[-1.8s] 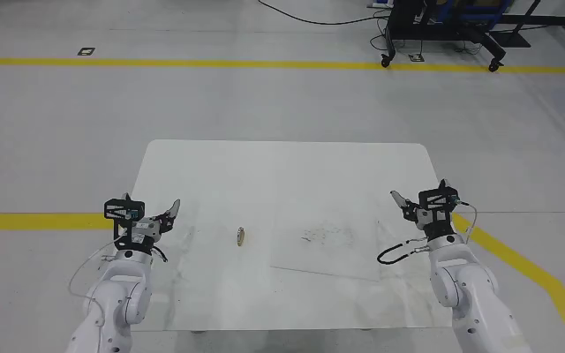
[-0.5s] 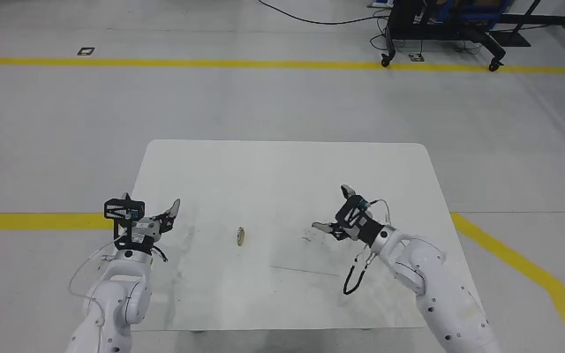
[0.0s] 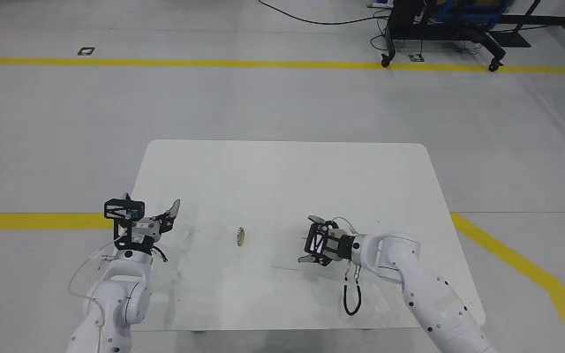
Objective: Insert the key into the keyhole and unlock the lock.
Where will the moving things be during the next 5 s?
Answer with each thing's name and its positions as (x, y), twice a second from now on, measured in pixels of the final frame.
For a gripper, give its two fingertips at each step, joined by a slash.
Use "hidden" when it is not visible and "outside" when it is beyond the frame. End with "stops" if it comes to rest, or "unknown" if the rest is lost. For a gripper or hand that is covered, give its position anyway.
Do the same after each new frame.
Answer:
small silver key: (306, 238) hidden hidden hidden (315, 239) (312, 240) (309, 241) (299, 236) (283, 228) (267, 220) (266, 213)
robot's left gripper: (128, 197)/(184, 203) (128, 197)/(184, 203) (128, 197)/(184, 203) (128, 197)/(184, 203) (128, 197)/(184, 203) (117, 195)/(177, 199) (165, 176)/(205, 195) (189, 180)/(212, 202) (231, 184)/(231, 209) (258, 198)/(255, 217) (264, 207)/(261, 224)
robot's right gripper: (299, 263)/(313, 216) (299, 241)/(302, 233) (302, 233)/(302, 232) (313, 233)/(313, 233) (313, 236)/(314, 236) (319, 236)/(319, 236) (308, 236)/(308, 235) (297, 239)/(297, 239) (274, 231)/(274, 231) (266, 212)/(266, 212) (268, 201)/(268, 201)

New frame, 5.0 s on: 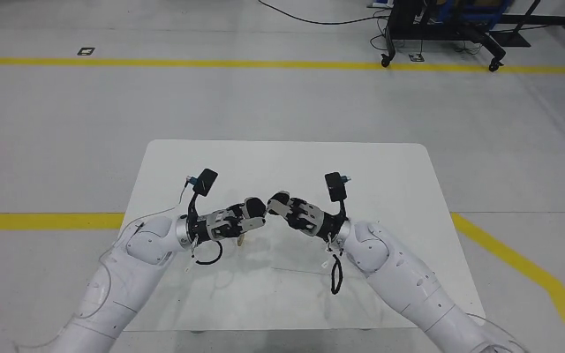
small silver key: (266, 213) (266, 212) (260, 204) (255, 199) (262, 217) (273, 242) (275, 246) (291, 230) (310, 210) (325, 193) (325, 193)
robot's left gripper: (264, 207)/(261, 224) (266, 213)/(265, 222) (263, 215)/(263, 215) (254, 206)/(254, 206) (258, 222)/(258, 222) (270, 250)/(270, 250) (270, 251)/(270, 252) (271, 249)/(271, 249) (250, 201)/(256, 228) (215, 217)/(252, 252) (233, 225)/(251, 242)
robot's right gripper: (268, 201)/(268, 201) (265, 203)/(266, 203) (265, 204)/(265, 203) (268, 224)/(274, 192) (284, 233)/(293, 192) (283, 258)/(290, 221) (276, 251)/(280, 234) (275, 247)/(275, 246) (288, 227)/(288, 227) (326, 196)/(326, 196) (326, 196)/(327, 196)

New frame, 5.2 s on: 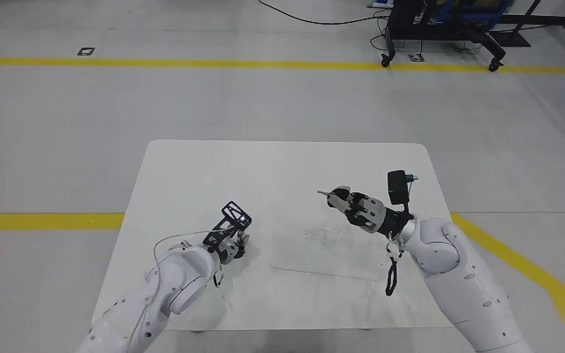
small silver key: (325, 193) (325, 193) (325, 193) (325, 193) (325, 193) (325, 193) (325, 193) (322, 186) (318, 180) (308, 181) (284, 194)
brass padlock: (240, 237) (240, 237) (238, 239) (236, 242) (235, 244) (237, 249) (239, 208) (257, 215) (270, 217) (264, 203) (261, 197)
robot's left gripper: (239, 228)/(250, 238) (244, 230)/(245, 230) (238, 234)/(238, 235) (237, 237)/(238, 238) (235, 239)/(239, 242) (236, 240)/(236, 241) (239, 203)/(239, 203) (274, 204)/(274, 205) (271, 203)/(271, 202) (269, 182)/(269, 182) (266, 192)/(266, 191)
robot's right gripper: (326, 196)/(327, 196) (326, 196)/(327, 196) (326, 196)/(327, 196) (326, 196)/(327, 196) (326, 196)/(327, 196) (326, 196)/(327, 196) (326, 196)/(327, 196) (323, 183)/(323, 183) (316, 183)/(316, 182) (308, 181)/(308, 181) (276, 192)/(277, 192)

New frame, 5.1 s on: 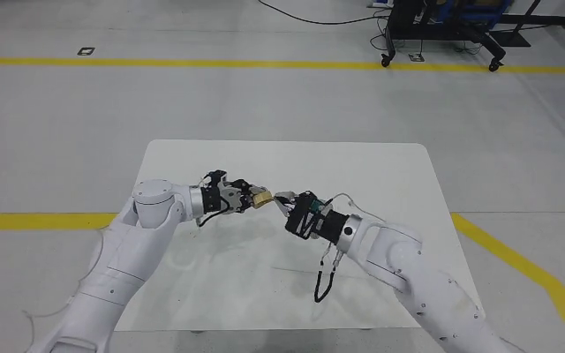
small silver key: (277, 199) (272, 207) (270, 215) (271, 212) (272, 208) (272, 207) (270, 211) (269, 212) (269, 211) stops
robot's right gripper: (273, 198)/(273, 198) (270, 206)/(270, 205) (273, 214)/(273, 214) (272, 209)/(272, 209) (273, 206)/(273, 206) (262, 210)/(262, 209) (269, 214)/(269, 214) (267, 212)/(267, 212) (266, 212)/(266, 212) (268, 210)/(268, 209) (269, 206)/(269, 206)

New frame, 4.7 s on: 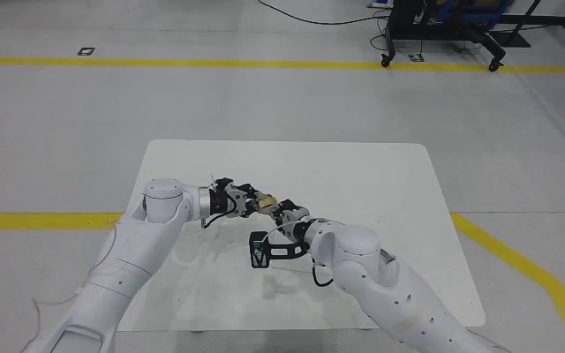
small silver key: (269, 208) (270, 207) (269, 202) (269, 188) (269, 189) (269, 190) (270, 190) (275, 186) (285, 183) (288, 192) (293, 217)
brass padlock: (265, 200) (265, 200) (262, 194) (261, 179) (262, 181) (262, 182) (263, 182) (267, 182) (271, 183) (274, 187) (280, 214)
robot's left gripper: (273, 198)/(273, 197) (272, 198)/(272, 197) (272, 190)/(272, 189) (269, 172)/(269, 172) (270, 175)/(270, 174) (270, 176)/(270, 175) (270, 176)/(270, 175) (272, 175)/(272, 175) (272, 178)/(272, 177) (274, 181)/(274, 181) (291, 224)/(292, 224)
robot's right gripper: (269, 208)/(268, 207) (269, 208)/(269, 204) (271, 233)/(271, 182) (251, 230)/(276, 180) (253, 204)/(264, 185) (262, 198)/(268, 187) (264, 191)/(264, 191) (274, 186)/(274, 185) (283, 182)/(283, 181) (327, 208)/(361, 168) (359, 208)/(397, 171)

